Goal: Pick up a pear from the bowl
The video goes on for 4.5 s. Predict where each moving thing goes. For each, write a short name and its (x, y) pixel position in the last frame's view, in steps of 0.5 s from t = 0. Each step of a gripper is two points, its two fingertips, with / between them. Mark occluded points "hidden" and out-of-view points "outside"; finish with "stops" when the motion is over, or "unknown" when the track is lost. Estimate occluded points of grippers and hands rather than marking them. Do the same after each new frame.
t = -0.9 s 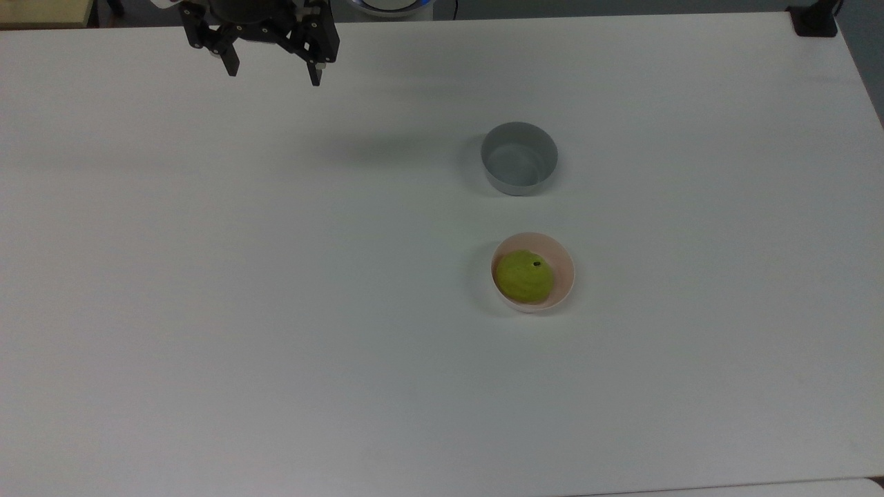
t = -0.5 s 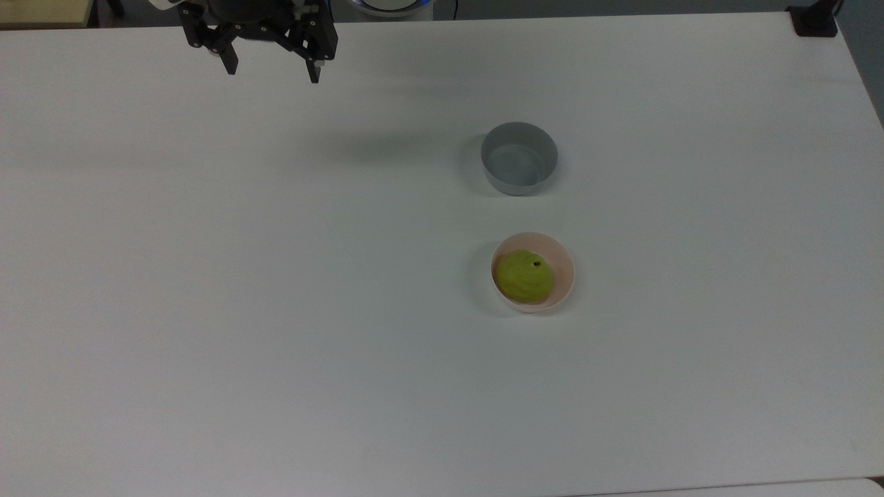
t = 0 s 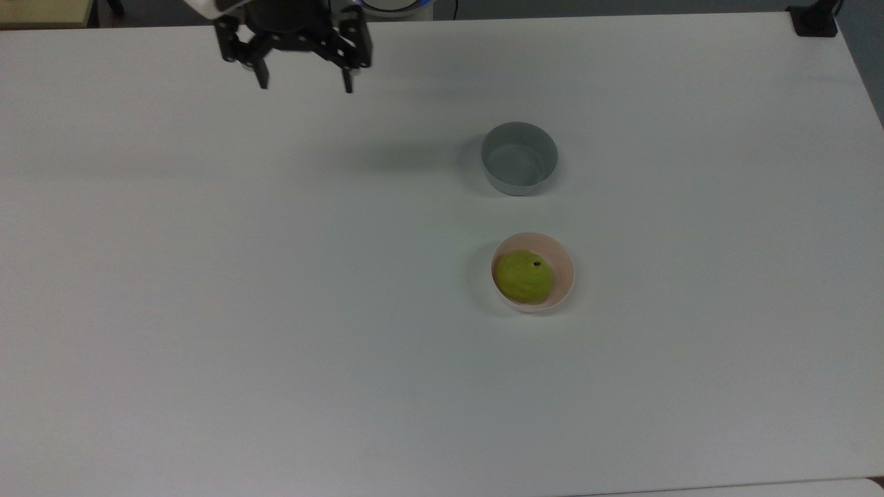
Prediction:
green pear: (524, 276) (524, 276) (524, 276) (524, 276) (523, 277) (529, 274) (492, 244) (350, 206) (331, 212) (341, 232)
gripper: (268, 79)/(345, 84) (436, 148)/(512, 145) (492, 203)/(561, 200) (494, 251)/(555, 248) (496, 267)/(554, 264) (504, 271)/(550, 269) (489, 235)/(545, 236) (309, 193)/(366, 197) (304, 203)/(355, 205) (316, 224)/(365, 224)

